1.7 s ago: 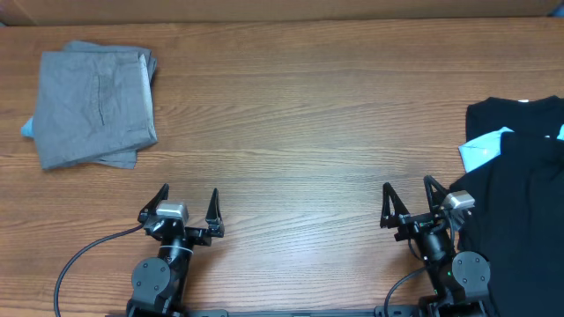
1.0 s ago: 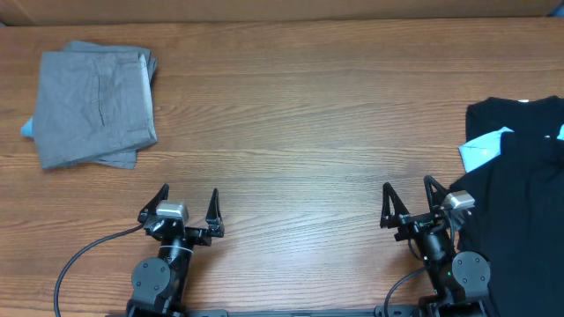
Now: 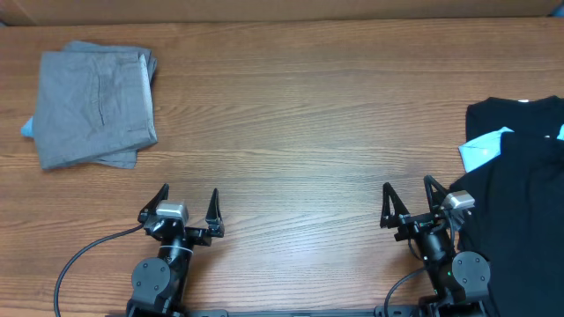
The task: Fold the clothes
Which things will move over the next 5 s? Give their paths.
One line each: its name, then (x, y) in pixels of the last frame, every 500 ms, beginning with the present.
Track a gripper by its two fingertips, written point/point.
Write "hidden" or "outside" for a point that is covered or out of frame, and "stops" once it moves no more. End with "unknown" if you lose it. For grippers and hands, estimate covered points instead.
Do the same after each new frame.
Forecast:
black t-shirt: (522, 227) (522, 227) (522, 227) (522, 227) (522, 227) (522, 227) (522, 227) (522, 227) (522, 227) (520, 210) (479, 183)
robot's left gripper: (168, 185)/(214, 189) (168, 185)/(214, 189) (168, 185)/(214, 189) (177, 185)/(222, 192) (157, 171)/(210, 182) (156, 132)/(213, 140) (182, 117)/(232, 124) (196, 120)/(243, 127) (196, 121)/(243, 127) (196, 121)/(243, 128) (169, 117)/(221, 120)
robot's right gripper: (385, 185)/(425, 178) (385, 185)/(424, 178) (391, 182)/(431, 178) (385, 185)/(424, 177) (381, 197)/(421, 173) (368, 147)/(407, 149) (418, 88)/(458, 106) (501, 129)/(522, 160) (496, 151)/(508, 168) (518, 141)/(518, 141) (409, 73)/(409, 73)

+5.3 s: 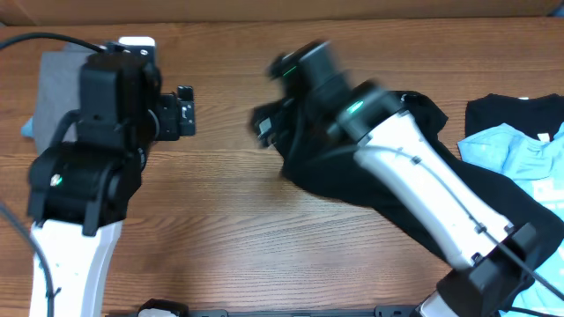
black t-shirt: (423, 182) (423, 182) (423, 182) (423, 182) (382, 184) (311, 183) (295, 182) (295, 182) (292, 175) (286, 165) (281, 160)
robot's left gripper: (116, 96)/(178, 94) (169, 86)/(223, 91) (252, 101)/(290, 107) (278, 137)/(301, 147) (245, 157)/(246, 157) (154, 178)/(156, 178) (175, 109)/(212, 107) (247, 97)/(274, 105) (259, 98)/(259, 98) (204, 57)/(207, 56) (175, 21)/(188, 19)
robot's right gripper: (251, 129)/(290, 116) (360, 63)/(408, 74) (432, 58)/(481, 80) (429, 67)/(479, 88) (432, 69)/(482, 91) (437, 68)/(488, 91) (424, 68)/(474, 91) (424, 73)/(474, 96) (423, 86)/(473, 109) (403, 107)/(448, 130) (393, 115)/(427, 133)

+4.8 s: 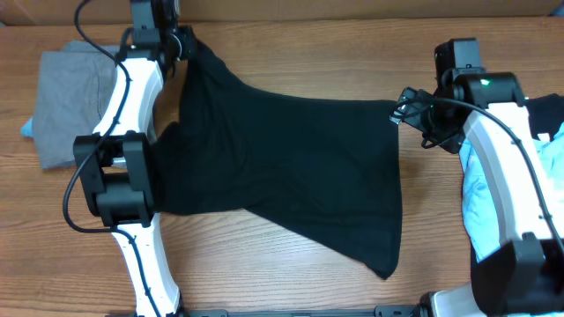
black t-shirt: (282, 159) (281, 161) (280, 161) (296, 148) (330, 124) (347, 117) (347, 117) (347, 117) (341, 123) stops
robot's left gripper: (183, 36)/(190, 34) (160, 23)/(196, 17) (146, 37)/(183, 32) (136, 46)/(175, 41) (136, 51)/(177, 47) (163, 93)/(195, 91) (230, 155)/(254, 161) (248, 171)/(258, 176) (226, 173)/(227, 174) (218, 101)/(244, 109) (225, 132)/(244, 137)
robot's right gripper: (396, 119)/(433, 138) (388, 104)/(416, 117) (377, 103)/(403, 109) (388, 101)/(388, 101) (463, 41)/(477, 54) (467, 37)/(487, 53) (446, 71)/(468, 88) (445, 73)/(468, 90) (444, 78)/(467, 95) (444, 80)/(470, 98) (444, 84)/(472, 101)

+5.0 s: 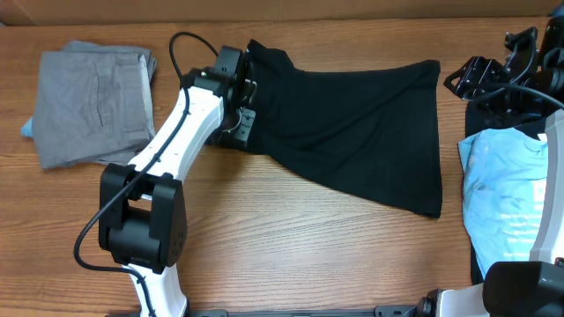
black t-shirt: (339, 126) (339, 126) (339, 126) (333, 125) (321, 126) (318, 127) (318, 128) (320, 131) stops
robot's left gripper: (225, 132)/(244, 137) (212, 147)/(234, 152) (227, 141)/(237, 143) (220, 143)/(220, 143) (199, 124)/(200, 124) (196, 141)/(196, 141) (196, 141)/(197, 141) (192, 141)/(197, 141) (188, 145)/(200, 145) (218, 189)/(228, 189) (231, 201)/(247, 205)
robot's right gripper: (444, 84)/(472, 101) (444, 84)/(472, 101) (444, 83)/(472, 101) (444, 83)/(472, 101) (446, 88)/(474, 106) (430, 133)/(454, 151) (390, 207)/(408, 224) (392, 216)/(393, 218) (440, 200)/(440, 200) (445, 193)/(446, 194) (444, 190)/(445, 192)

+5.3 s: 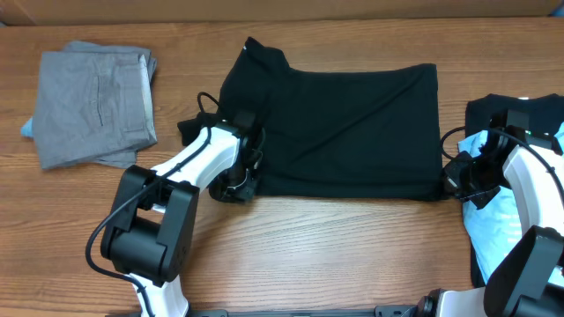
black t-shirt: (323, 132) (321, 134) (321, 139) (319, 144) (319, 144) (319, 146) (319, 149) stops
robot's left gripper: (231, 199)/(239, 202) (217, 214)/(217, 215) (208, 206)/(211, 206) (201, 206)/(223, 208) (207, 185)/(227, 187) (202, 205)/(218, 206) (200, 212)/(219, 213) (200, 212)/(219, 213) (194, 224)/(209, 225) (197, 182)/(221, 183) (193, 195)/(216, 194)
robot's right gripper: (444, 190)/(445, 192) (444, 193)/(445, 194) (440, 193)/(449, 201) (435, 183)/(457, 203) (414, 189)/(432, 206) (419, 214)/(420, 214) (419, 210)/(445, 234) (417, 229)/(420, 232) (425, 250)/(425, 250) (431, 183)/(442, 195) (417, 174)/(429, 187)

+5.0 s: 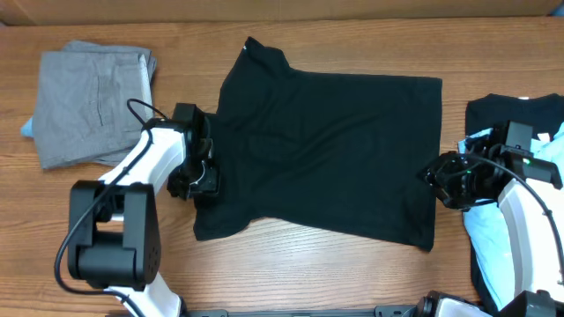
black t-shirt: (318, 151) (301, 161) (295, 166) (298, 168) (301, 171) (301, 171) (296, 170) (288, 169) (286, 168) (289, 169) (296, 170)
robot's left gripper: (194, 197)/(216, 195) (179, 237)/(180, 237) (167, 237)/(183, 232) (155, 174)/(184, 166) (163, 135)/(194, 129) (184, 122)/(209, 122) (191, 126)/(192, 126) (153, 126)/(169, 123) (164, 119)/(183, 115) (168, 123)/(185, 119) (169, 125)/(185, 122)
robot's right gripper: (416, 174)/(428, 187) (418, 177)/(432, 190) (415, 174)/(433, 191) (408, 190)/(411, 193) (431, 203)/(432, 204) (436, 176)/(452, 189) (424, 165)/(441, 179) (403, 166)/(423, 178) (399, 216)/(408, 223) (428, 220)/(429, 221) (426, 218)/(435, 225)

